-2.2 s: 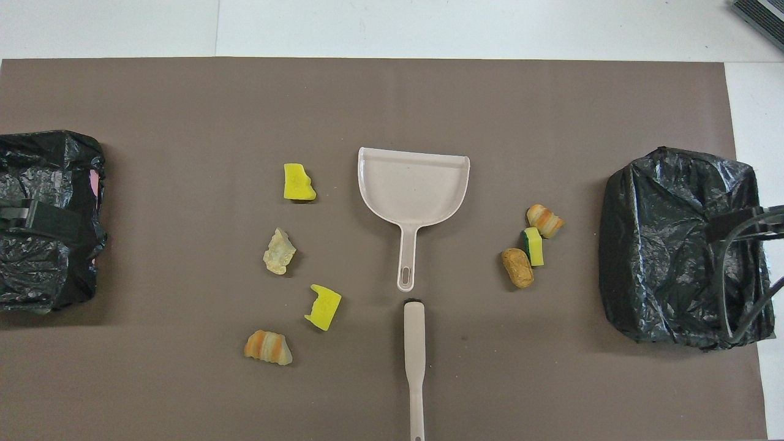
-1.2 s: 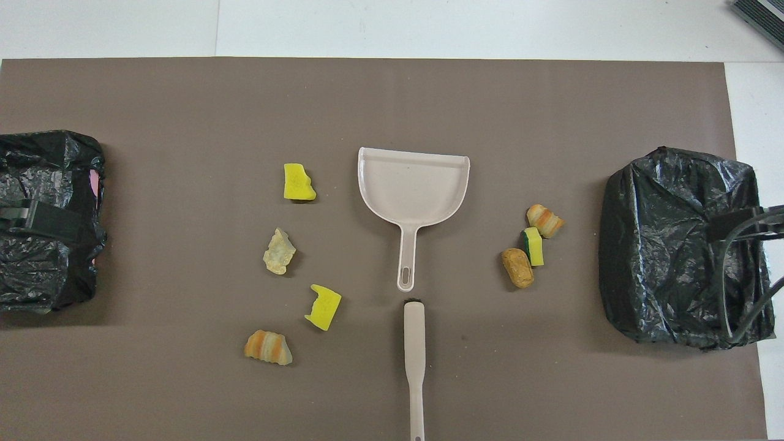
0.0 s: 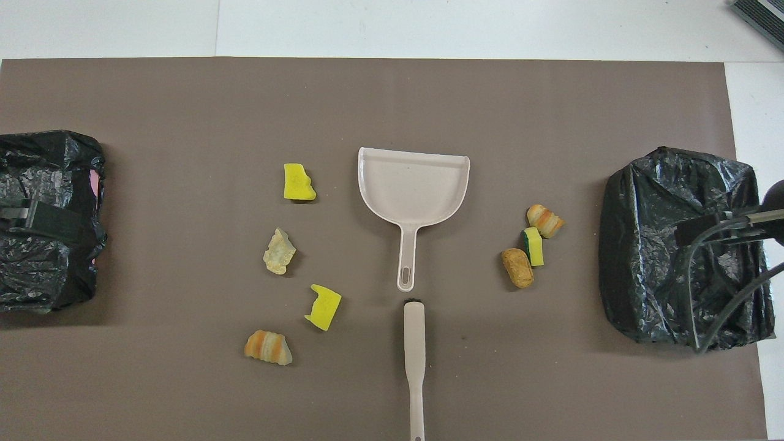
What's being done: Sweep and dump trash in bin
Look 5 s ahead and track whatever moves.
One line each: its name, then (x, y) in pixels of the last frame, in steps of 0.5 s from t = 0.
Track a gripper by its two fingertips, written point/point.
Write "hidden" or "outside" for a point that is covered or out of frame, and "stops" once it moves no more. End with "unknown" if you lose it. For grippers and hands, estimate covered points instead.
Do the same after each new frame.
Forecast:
beige dustpan: (413, 201) (413, 201) (413, 201) (413, 201) (413, 201) (413, 201) (413, 200) (419, 197) (441, 180) (463, 166) (479, 171)
robot's left gripper: (75, 235)/outside (75, 235)/outside (75, 235)/outside (84, 237)/(4, 231) (165, 266)/(93, 256) (259, 304)/(193, 296) (307, 320)/(247, 313) (320, 322)/(264, 315) (346, 336)/(293, 327) (410, 365)/(360, 357) (431, 383)/(388, 375)
robot's right gripper: (750, 229)/(679, 237) (651, 235)/(586, 235) (527, 238)/(469, 233) (460, 234)/(411, 224) (439, 243)/(392, 234) (427, 247)/(382, 239) (419, 249)/(390, 244) (422, 245)/(407, 243) (457, 225)/(441, 227) (510, 214)/(496, 223) (540, 207)/(530, 219)

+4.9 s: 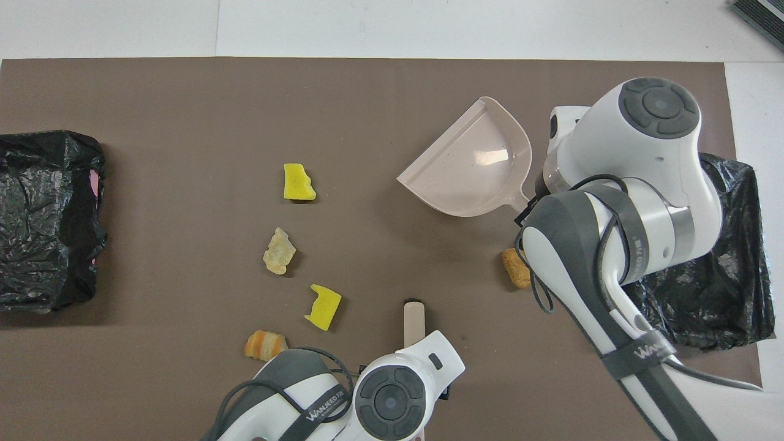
beige dustpan: (478, 168) (484, 181) (481, 186) (478, 196) (476, 210) (457, 242) (450, 258) (435, 274) (428, 283) stops
beige hand brush: (415, 374) (415, 374) (415, 374) (410, 370) (401, 364) (347, 363) (288, 380) (255, 381) (263, 367) (285, 344) (323, 325)
notched yellow sponge piece: (323, 307) (323, 307) (323, 307) (323, 307) (323, 307) (323, 307) (323, 307) (323, 307) (324, 307) (327, 307) (355, 307)
pale crumpled food scrap: (279, 252) (279, 252) (279, 252) (279, 252) (279, 252) (279, 252) (279, 252) (279, 252) (279, 252) (281, 251) (298, 236)
robot's left gripper: (431, 381)/(385, 372) (435, 401)/(394, 390) (435, 403)/(398, 394) (429, 409)/(406, 404) (415, 395)/(402, 394) (358, 391)/(343, 393) (311, 402)/(298, 410) (270, 406)/(258, 417) (281, 395)/(269, 404) (305, 360)/(293, 367) (332, 324)/(319, 328)
robot's right gripper: (537, 206)/(526, 218) (546, 208)/(538, 221) (544, 210)/(536, 223) (543, 216)/(538, 230) (547, 217)/(543, 232) (520, 243)/(517, 258) (514, 257)/(511, 273) (496, 268)/(495, 284) (485, 280)/(484, 295) stops

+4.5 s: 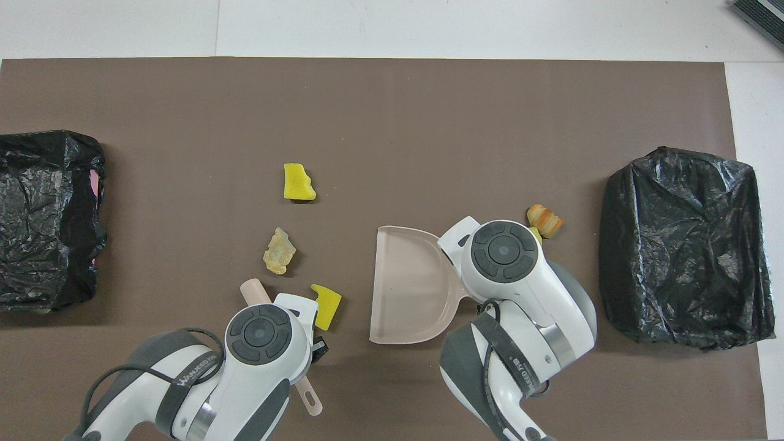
beige hand brush: (282, 345) (320, 327) (358, 308) (346, 333) (303, 370) (287, 374) (330, 351) (369, 330) (376, 293) (337, 253) (277, 243)
notched yellow sponge piece: (325, 307) (353, 307) (381, 307) (421, 306) (421, 306) (425, 307) (429, 307) stops
pale crumpled food scrap: (279, 252) (296, 237) (313, 222) stops
orange-striped bread piece: hidden hidden hidden hidden (327, 321) (327, 321) (356, 309) hidden hidden (344, 285) (344, 285)
robot's left gripper: (303, 364)/(291, 371) (330, 326)/(317, 330) (369, 333)/(355, 333) (356, 358)/(342, 358) (318, 385)/(304, 390) (304, 396)/(290, 402) (345, 375)/(332, 381) (384, 353)/(370, 355) (397, 321)/(383, 323) (362, 285)/(347, 287) (258, 258)/(244, 255)

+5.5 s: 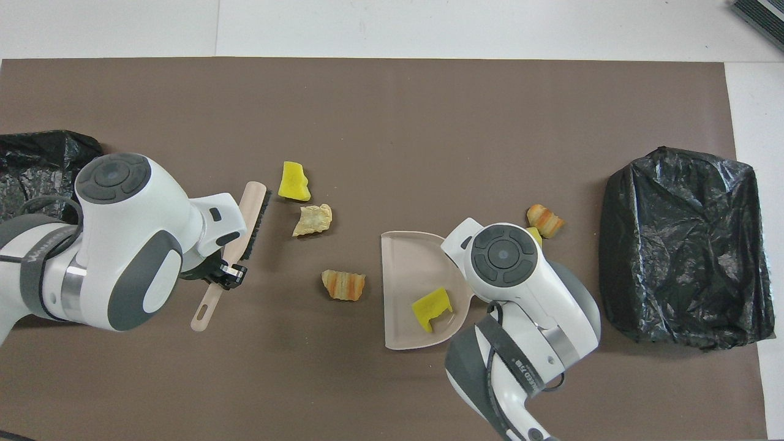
beige hand brush: (229, 255) (257, 278) (307, 301) (364, 332) (362, 307) (302, 247) (289, 234) (327, 274) (354, 301) (314, 267) (249, 211)
notched yellow sponge piece: (431, 307) (431, 307) (431, 307) (443, 286) (443, 285) (443, 284) (441, 286) (439, 288) stops
pale crumpled food scrap: (314, 219) (314, 219) (353, 230) (364, 231) (364, 232) (364, 232) (364, 232) (383, 252) (406, 279) (400, 279) (399, 278)
orange-striped bread piece: (344, 285) (344, 285) (353, 290) (420, 323) (419, 323) (418, 321) (413, 319) (408, 318) stops
robot's left gripper: (229, 282)/(216, 278) (252, 302)/(240, 297) (303, 326)/(291, 320) (361, 358)/(348, 353) (373, 340)/(359, 337) (305, 275)/(293, 271) (283, 257)/(272, 251) (322, 301)/(311, 294) (354, 334)/(342, 327) (320, 299)/(307, 295) (247, 239)/(234, 234)

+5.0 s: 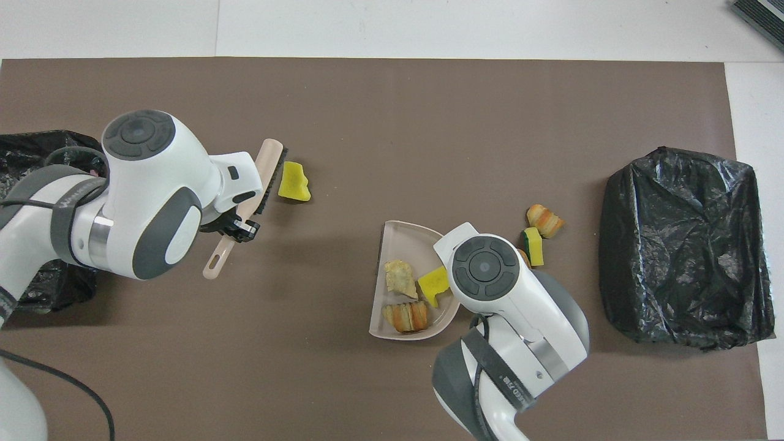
beige dustpan: (425, 284) (421, 285) (424, 287) (424, 287) (424, 287) (424, 287) (425, 286) (438, 268) (496, 232) (589, 195) (706, 205)
beige hand brush: (244, 207) (219, 183) (257, 210) (308, 258) (345, 289) (354, 299) (348, 305) (341, 317) (348, 342) (367, 380) (367, 383)
yellow sponge chunk: (294, 183) (294, 183) (300, 199) (352, 247) (385, 268) (391, 269) (388, 269) (398, 251) (452, 214) (539, 174) (649, 188)
notched yellow sponge piece: (434, 285) (431, 285) (435, 288) (436, 288) (439, 289) (442, 289) (442, 288) (455, 270) (515, 237) (610, 202) (686, 209)
pale crumpled food scrap: (399, 278) (397, 279) (399, 282) (401, 282) (409, 286) (414, 287) (413, 285) (425, 268) (482, 234) (573, 197) (686, 206)
orange-striped bread piece: (405, 316) (403, 317) (405, 320) (405, 321) (407, 322) (409, 322) (410, 320) (422, 302) (478, 270) (566, 236) (679, 246)
robot's left gripper: (240, 235)/(227, 230) (212, 210)/(201, 204) (245, 234)/(236, 226) (300, 284)/(291, 275) (345, 317)/(334, 310) (358, 323)/(345, 320) (351, 331)/(337, 329) (347, 337)/(333, 335) (359, 369)/(345, 370) (383, 414)/(369, 416) (378, 418)/(364, 420)
robot's right gripper: (487, 284)/(485, 300) (484, 284)/(482, 300) (486, 288)/(484, 303) (487, 289)/(485, 304) (488, 289)/(486, 304) (488, 289)/(486, 304) (488, 289)/(486, 304) (499, 275)/(497, 290) (553, 233)/(549, 249) (676, 203)/(673, 221) outside

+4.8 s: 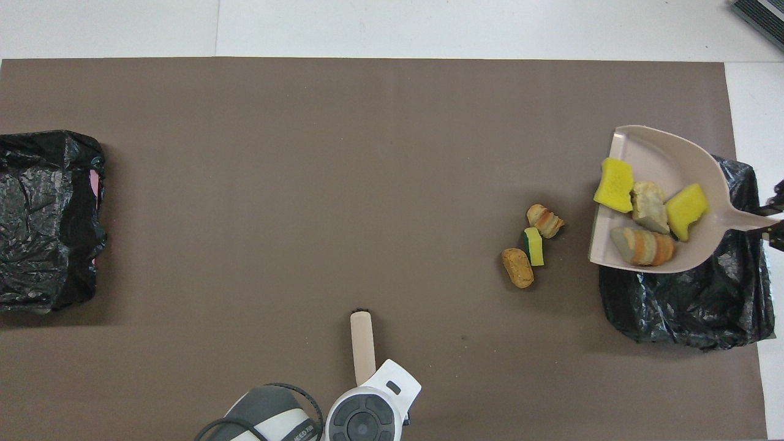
beige dustpan: (670, 203) (742, 206) (783, 205) (783, 206) (780, 220) (775, 230) (779, 232) (782, 231) (782, 233) (776, 240) (701, 217)
yellow sponge chunk: (614, 185) (684, 192) (718, 196) (706, 198) (702, 206) (699, 213) (699, 216) (699, 216) (699, 216) (699, 216) hidden
notched yellow sponge piece: (686, 209) hidden hidden (783, 211) (776, 223) (761, 227) (750, 226) (732, 224) (728, 226) hidden (733, 229)
pale crumpled food scrap: (649, 206) (723, 206) (760, 204) (749, 210) (738, 228) (724, 241) (717, 243) (721, 251) (720, 256) hidden (719, 256)
orange-striped bread piece: (642, 246) (716, 245) (759, 241) (751, 244) (733, 261) (716, 272) (707, 273) (705, 274) (689, 285) (681, 290) (681, 290)
robot's left gripper: (379, 417)/(365, 419) (377, 419)/(364, 420) (381, 378)/(351, 379) (329, 307)/(291, 307) (264, 256)/(201, 249) (163, 247)/(87, 235) (90, 230)/(16, 210) (90, 205)/(15, 185) (88, 191)/(12, 177) (77, 192)/outside (77, 194)/outside
robot's right gripper: (756, 213)/(754, 231) outside outside outside outside outside outside outside outside outside outside

